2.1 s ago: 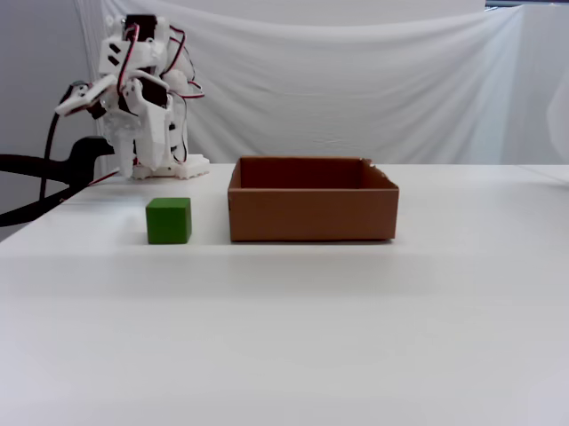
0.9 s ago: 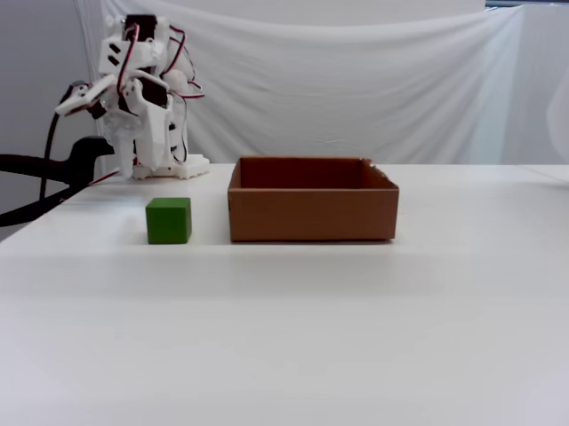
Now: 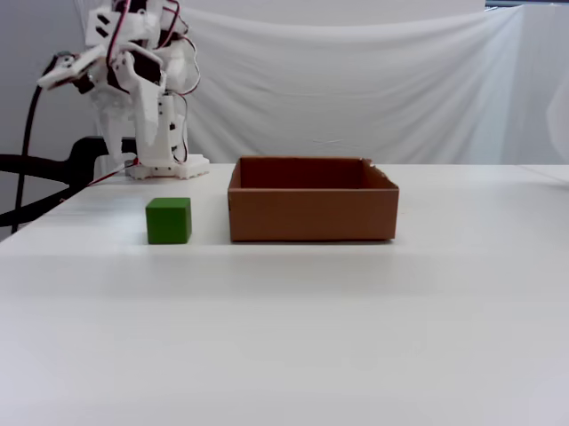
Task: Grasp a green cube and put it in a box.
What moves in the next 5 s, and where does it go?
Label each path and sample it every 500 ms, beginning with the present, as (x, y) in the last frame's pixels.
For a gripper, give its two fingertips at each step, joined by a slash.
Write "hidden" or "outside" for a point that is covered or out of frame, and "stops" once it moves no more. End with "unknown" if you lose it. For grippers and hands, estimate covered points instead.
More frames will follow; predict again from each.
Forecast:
green cube: (169, 220) (169, 220) (169, 220) (169, 220) (170, 220) (170, 220) (169, 212) (179, 173) (231, 141) (286, 161) (302, 178)
white robot gripper: (117, 158)/(149, 146) (116, 175)/(169, 167) (126, 193)/(186, 190) (148, 209)/(208, 208) (151, 220)/(209, 221) (151, 221)/(202, 223) (150, 214)/(197, 217) (158, 176)/(207, 179) (212, 147)/(256, 145) (264, 165)/(306, 163) (280, 180)/(319, 177)

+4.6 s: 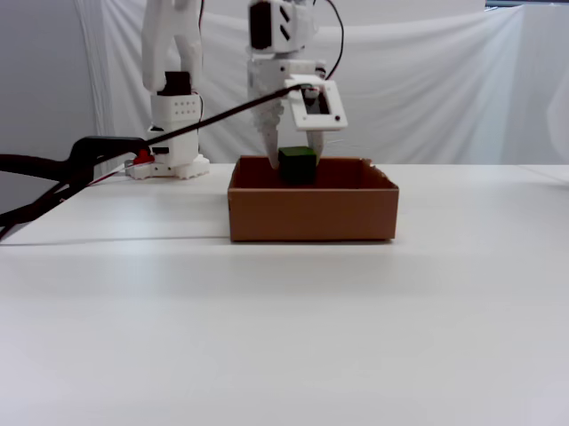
green cube: (297, 165) (303, 181) (308, 193) stops
white robot gripper: (275, 169)/(316, 166) (282, 182)/(320, 180) (264, 185)/(300, 182) (146, 140)/(185, 139) (134, 186)/(160, 185) (120, 180)/(143, 178) (116, 177)/(140, 173) stops

